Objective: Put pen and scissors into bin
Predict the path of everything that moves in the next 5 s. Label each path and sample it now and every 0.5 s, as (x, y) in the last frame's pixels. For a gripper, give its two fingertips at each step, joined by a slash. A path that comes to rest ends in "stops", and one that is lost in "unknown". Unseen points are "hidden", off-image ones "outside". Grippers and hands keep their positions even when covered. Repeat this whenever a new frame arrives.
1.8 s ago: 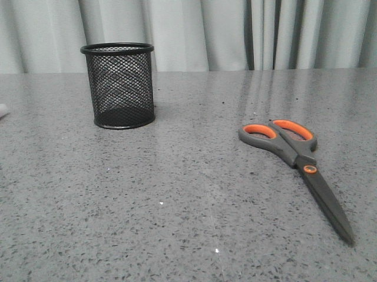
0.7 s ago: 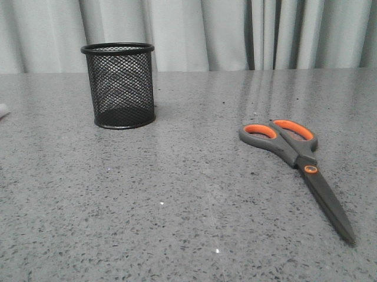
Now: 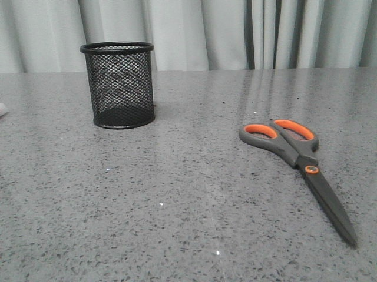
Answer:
pink pen: (2, 110) (2, 110) hidden hidden (2, 110) hidden (118, 31) (115, 47) (131, 68) (134, 73) (134, 73)
black mesh bin: (121, 85) (121, 85) (121, 85) (121, 85) (121, 85) (121, 85) (124, 84) (132, 83) stops
robot's left gripper: outside outside outside outside (22, 15)/(28, 12) outside (127, 20)/(133, 18) (119, 37)/(142, 32) outside stops
robot's right gripper: outside outside outside outside outside outside outside outside outside (308, 96)/(350, 94) (292, 149)/(340, 145)

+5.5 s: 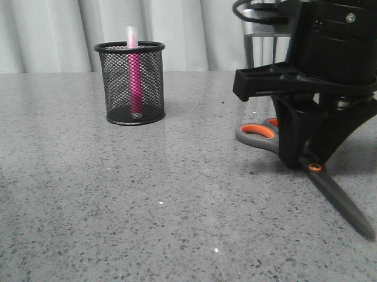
gray and orange scissors: (303, 160) (242, 109) (180, 57) (130, 16) (129, 12) (127, 7) (126, 10) (126, 21) (124, 30) (122, 24) (122, 9)
robot's right gripper: (287, 169)/(311, 166) (219, 29)/(235, 30) outside (118, 13)/(132, 15) (110, 5)/(124, 7) outside outside (105, 8)/(119, 9) (110, 24)/(124, 24) (104, 5)/(118, 6) outside

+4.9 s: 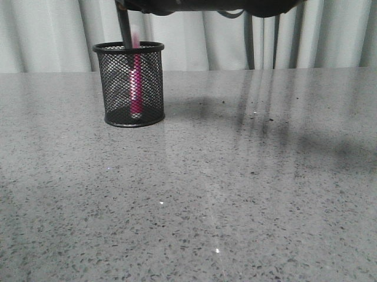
pink pen: (135, 73) (134, 73) (133, 73) (136, 73) (131, 72) (131, 71) (133, 73) (131, 73) (125, 73) stops
gray and orange scissors: (122, 9) (120, 7) (119, 6) (120, 7) (124, 5) (139, 9) (136, 29) (133, 42) (132, 48) stops
robot's right gripper: outside outside outside outside outside outside (122, 17)/(135, 17) (121, 29)/(135, 29) (114, 28)/(140, 27) outside outside

